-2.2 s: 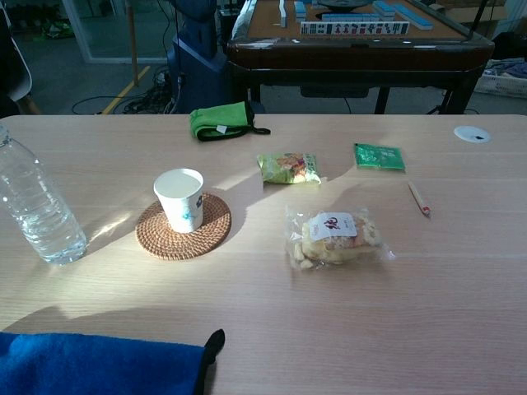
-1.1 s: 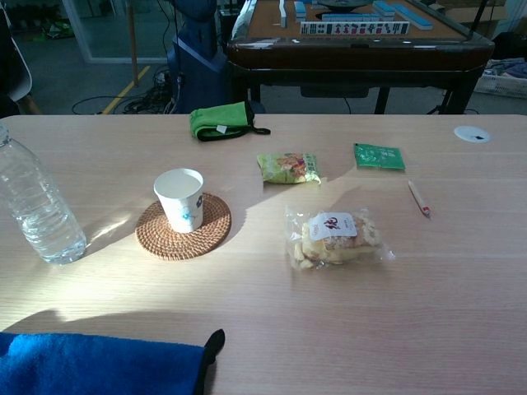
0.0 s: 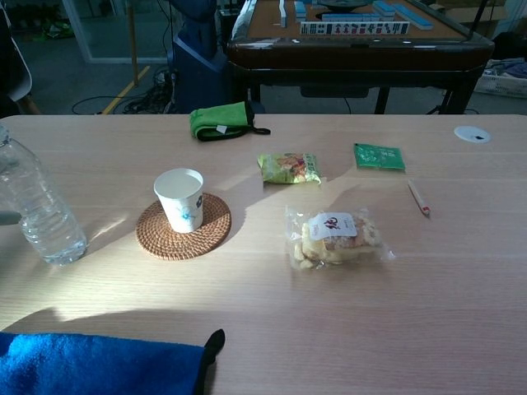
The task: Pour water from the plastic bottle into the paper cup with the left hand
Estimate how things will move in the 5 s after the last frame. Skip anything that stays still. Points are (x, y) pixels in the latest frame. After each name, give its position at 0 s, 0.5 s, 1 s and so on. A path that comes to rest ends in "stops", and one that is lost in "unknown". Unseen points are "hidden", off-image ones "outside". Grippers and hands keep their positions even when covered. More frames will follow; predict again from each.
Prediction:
clear plastic water bottle: (35, 200) (35, 200) (40, 196) (44, 195) (44, 196) (46, 196) (42, 200) (44, 201) (48, 178) (67, 174) (75, 183)
robot's left hand: (12, 188) (35, 184) (52, 186) (56, 189) (65, 198) (72, 203) (68, 204) (67, 201) (68, 184) (83, 184) (85, 197)

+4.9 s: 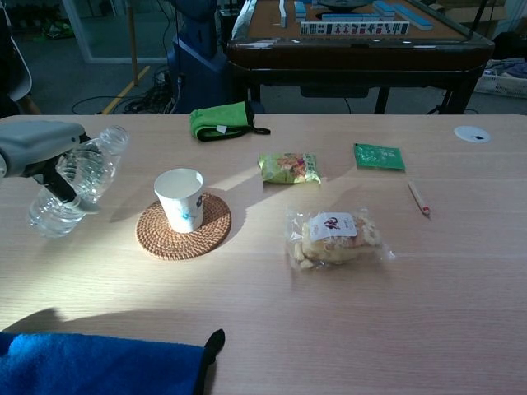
clear plastic water bottle: (79, 182) (61, 188) (60, 188) (74, 186) (77, 183) (77, 179) (72, 174) (68, 172) (70, 174) (75, 178) (94, 188)
robot's left hand: (87, 194) (70, 195) (62, 195) (80, 191) (81, 187) (82, 188) (73, 182) (65, 180) (66, 180) (73, 185) (101, 199)

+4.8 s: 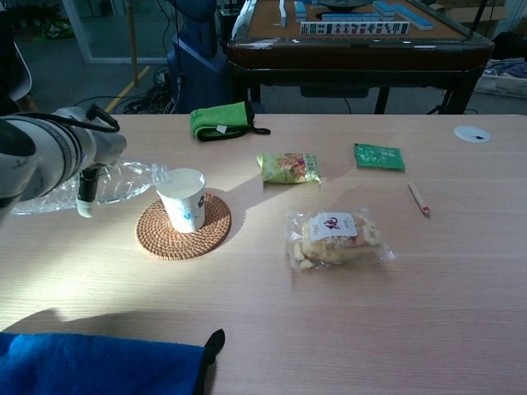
clear plastic water bottle: (82, 185) (108, 191) (91, 168) (61, 145) (38, 151) (35, 174) (38, 174) (42, 174) stops
robot's left hand: (85, 192) (114, 197) (115, 172) (71, 152) (48, 155) (46, 175) (58, 179) (50, 180) (25, 179) outside outside

